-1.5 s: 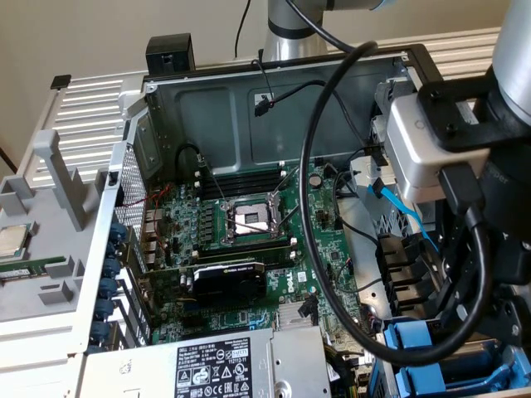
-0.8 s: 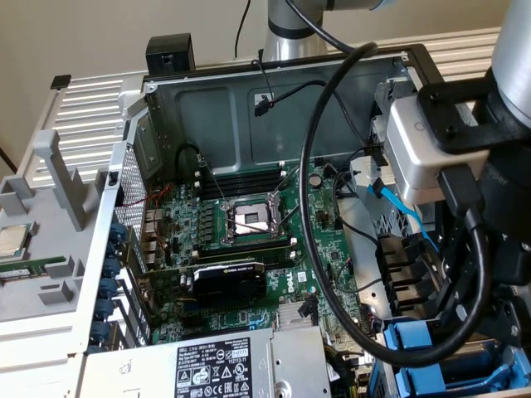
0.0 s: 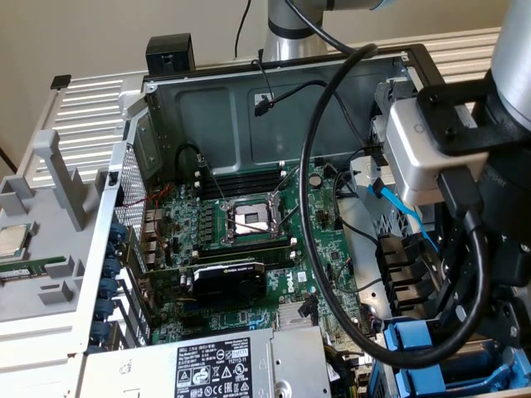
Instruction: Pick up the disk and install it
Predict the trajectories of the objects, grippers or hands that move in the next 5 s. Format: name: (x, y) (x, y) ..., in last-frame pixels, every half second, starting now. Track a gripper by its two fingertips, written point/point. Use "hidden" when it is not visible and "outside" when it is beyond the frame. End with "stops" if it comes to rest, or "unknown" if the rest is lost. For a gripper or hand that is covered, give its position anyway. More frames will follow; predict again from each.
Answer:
black robot gripper: (434, 337)/(476, 333) (434, 337)/(476, 333) (434, 337)/(476, 334) (434, 338)/(475, 335) (433, 338)/(475, 335) (432, 339)/(474, 336) (432, 339)/(474, 336) (432, 339)/(474, 336) (431, 337)/(478, 336) (430, 331)/(480, 333) (431, 321)/(482, 325)

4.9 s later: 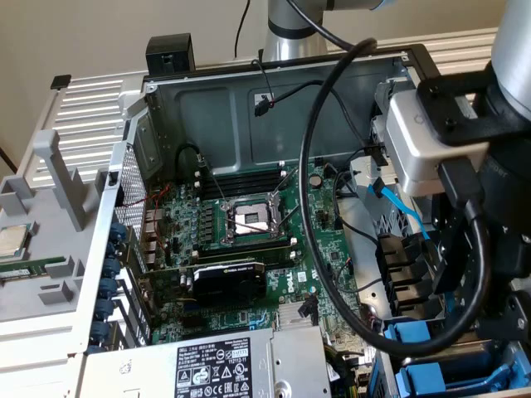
black robot gripper: (431, 324)/(481, 328) (435, 308)/(483, 314) (438, 296)/(485, 303) (438, 296)/(485, 303) (440, 297)/(485, 302) (443, 298)/(484, 298) (444, 298)/(483, 297) stops

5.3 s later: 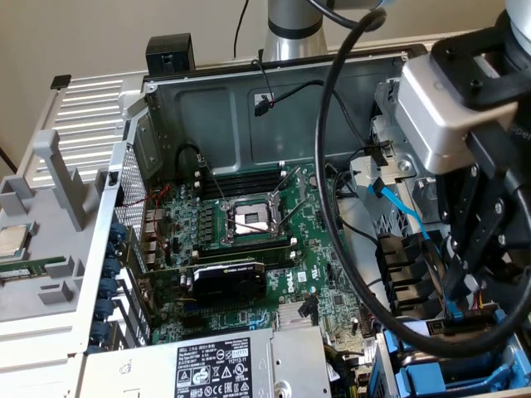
black robot gripper: (447, 300)/(483, 295) (447, 302)/(484, 297) (446, 305)/(485, 298) (444, 308)/(485, 299) (443, 310)/(485, 300) (443, 312)/(484, 300) (444, 312)/(483, 298) (446, 313)/(481, 297) stops

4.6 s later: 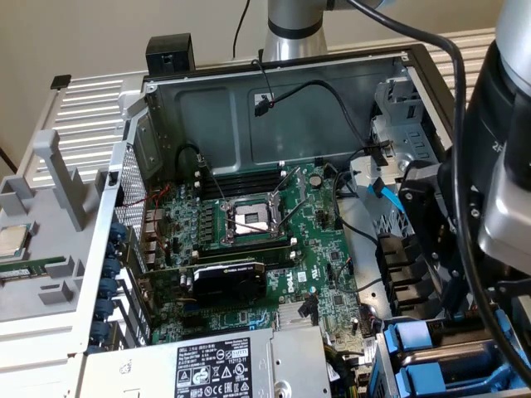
black robot gripper: (447, 313)/(476, 293) (449, 312)/(473, 290) (451, 312)/(470, 288) (453, 312)/(469, 287) (456, 312)/(468, 286) (459, 311)/(468, 284) (464, 311)/(469, 282) (470, 309)/(473, 280) (476, 306)/(476, 277) (480, 301)/(480, 272) (485, 295)/(484, 266)

